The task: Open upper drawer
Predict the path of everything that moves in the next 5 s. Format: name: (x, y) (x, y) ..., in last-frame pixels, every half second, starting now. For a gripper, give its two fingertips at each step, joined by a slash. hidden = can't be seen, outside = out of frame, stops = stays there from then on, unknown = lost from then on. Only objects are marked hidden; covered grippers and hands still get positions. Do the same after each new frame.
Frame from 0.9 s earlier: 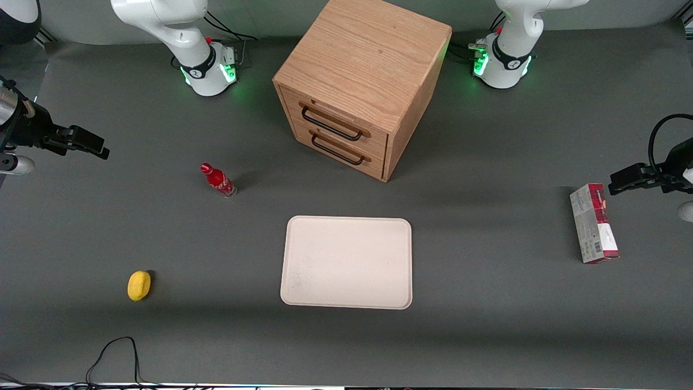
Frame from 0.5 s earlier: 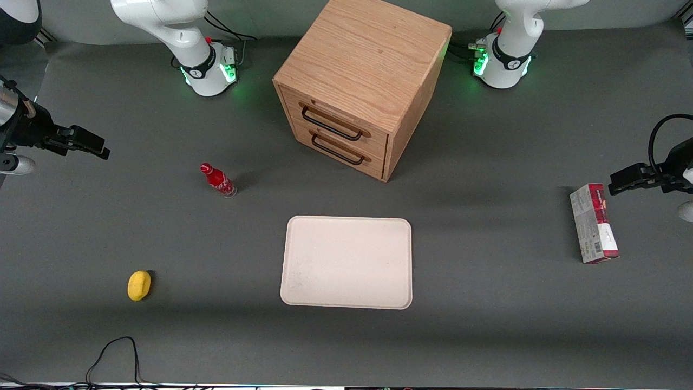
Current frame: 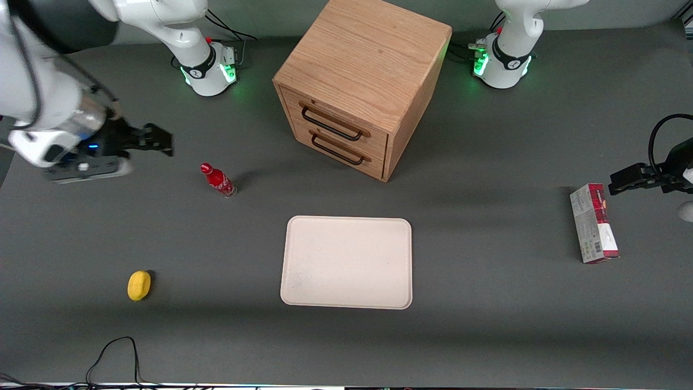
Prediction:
upper wooden drawer with black handle: (358, 78) (358, 78) (358, 78) (358, 78) (358, 78) (354, 87) (331, 125) (317, 150) stops
gripper: (129, 158)/(169, 153) (224, 138)/(260, 118) (287, 119)/(312, 88) (314, 146)/(334, 117) (316, 155)/(334, 126) (313, 163)/(330, 135) (281, 208)/(299, 179) (266, 230)/(284, 201) (246, 239)/(269, 207) (147, 249)/(184, 219) (81, 189)/(122, 181)

